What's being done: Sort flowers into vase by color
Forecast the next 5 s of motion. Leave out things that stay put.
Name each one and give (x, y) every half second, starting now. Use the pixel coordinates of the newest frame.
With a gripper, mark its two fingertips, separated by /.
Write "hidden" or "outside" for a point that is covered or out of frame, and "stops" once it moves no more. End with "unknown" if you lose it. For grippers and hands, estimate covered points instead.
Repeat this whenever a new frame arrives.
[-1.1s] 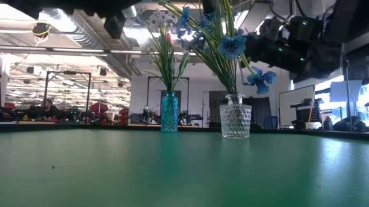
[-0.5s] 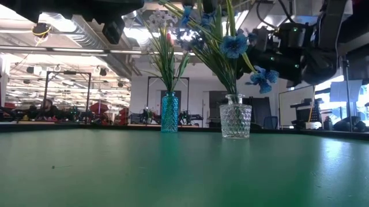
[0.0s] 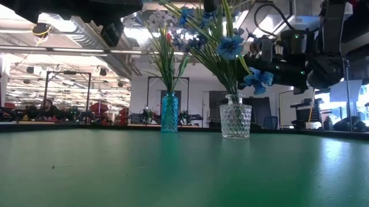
robot's left gripper: (142, 5)/(142, 5) (142, 5)/(142, 5) (142, 5)/(142, 5) (143, 6)/(143, 6) (148, 21)/(148, 21) (118, 22)/(118, 22) (103, 48)/(103, 48) stops
robot's right gripper: (216, 65)/(216, 65) (223, 74)/(223, 74) (232, 80)/(230, 84) (250, 67)/(244, 76) (257, 65)/(254, 72) (271, 58)/(271, 59) (282, 69)/(282, 69) stops

